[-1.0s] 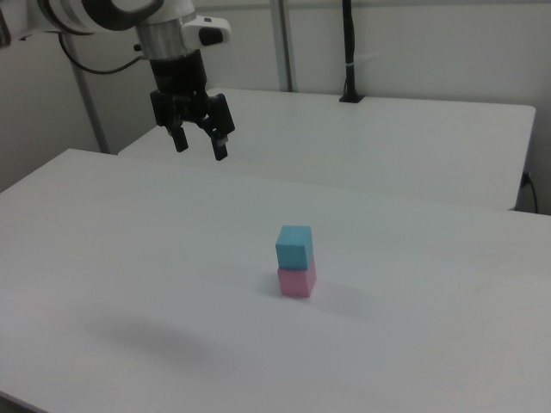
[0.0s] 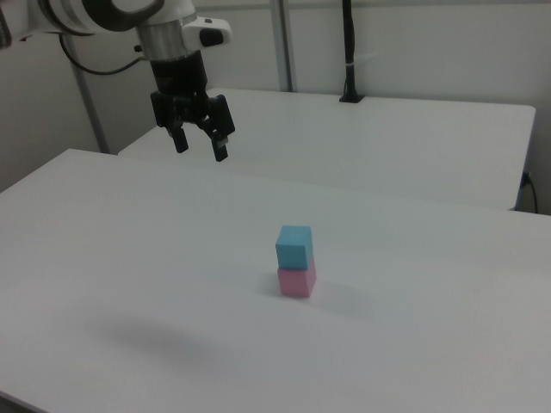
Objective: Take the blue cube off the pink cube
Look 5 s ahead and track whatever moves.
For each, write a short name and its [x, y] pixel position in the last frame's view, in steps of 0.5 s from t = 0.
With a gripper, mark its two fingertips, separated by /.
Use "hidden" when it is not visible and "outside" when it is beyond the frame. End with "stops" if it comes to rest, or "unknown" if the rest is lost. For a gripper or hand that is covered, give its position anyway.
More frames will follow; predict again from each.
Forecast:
blue cube: [294, 247] [294, 247] [294, 247] [294, 247] [292, 246] [289, 246] [275, 260] [253, 285] [255, 328] [267, 355] [276, 364]
gripper: [224, 160]/[188, 152] [262, 175]/[218, 171] [316, 203]/[270, 202] [321, 233]/[280, 228] [316, 236]/[275, 230] [302, 242]/[273, 236] [302, 245]/[280, 241] [269, 275]/[246, 268] [266, 329]/[241, 322] [276, 346]/[251, 338] [291, 348]/[247, 333]

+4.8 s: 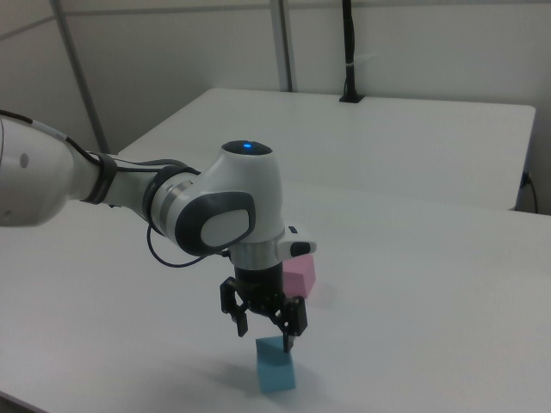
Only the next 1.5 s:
gripper: [289, 350]/[249, 337] [284, 332]/[239, 316] [227, 214]/[182, 196] [197, 165]/[156, 152]

